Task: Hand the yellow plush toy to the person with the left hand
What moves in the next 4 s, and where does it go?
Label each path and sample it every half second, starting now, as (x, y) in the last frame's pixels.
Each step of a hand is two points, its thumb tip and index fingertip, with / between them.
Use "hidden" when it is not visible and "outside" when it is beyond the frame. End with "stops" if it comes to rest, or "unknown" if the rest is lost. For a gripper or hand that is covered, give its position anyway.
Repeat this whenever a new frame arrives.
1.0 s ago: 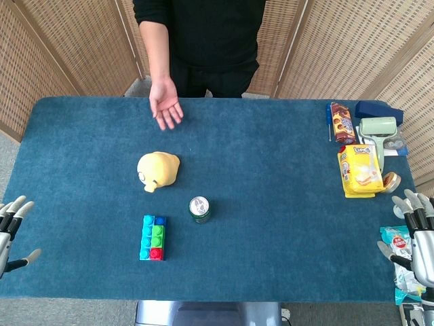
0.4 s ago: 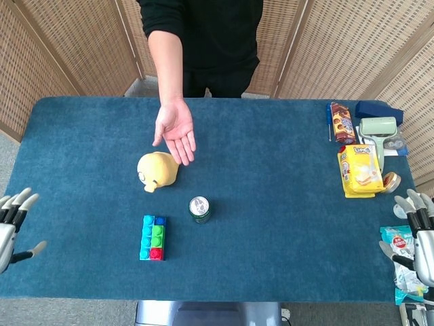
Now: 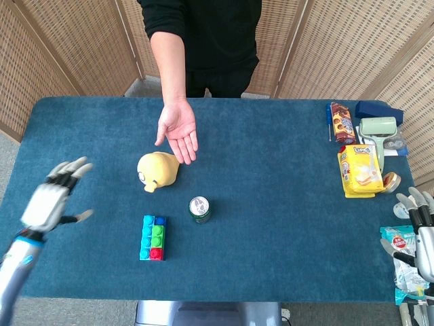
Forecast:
yellow plush toy: (158, 170) (158, 170) (159, 170) (154, 168) (151, 175) (159, 156) (171, 134) (175, 132) (179, 132)
left robot hand: (92, 212)/(92, 165) (138, 192)/(144, 149) (150, 188)/(156, 149) (142, 184)/(148, 151) (134, 194)/(147, 158) (140, 177)/(154, 139) (153, 156)/(164, 113) (134, 161)/(142, 110) (105, 168)/(111, 113)
human hand: (156, 145)/(182, 163) (155, 141)/(180, 161) (155, 140)/(182, 160) (159, 141)/(183, 160) (162, 141)/(182, 159) (157, 135)/(180, 156) (155, 126)/(178, 150) stops

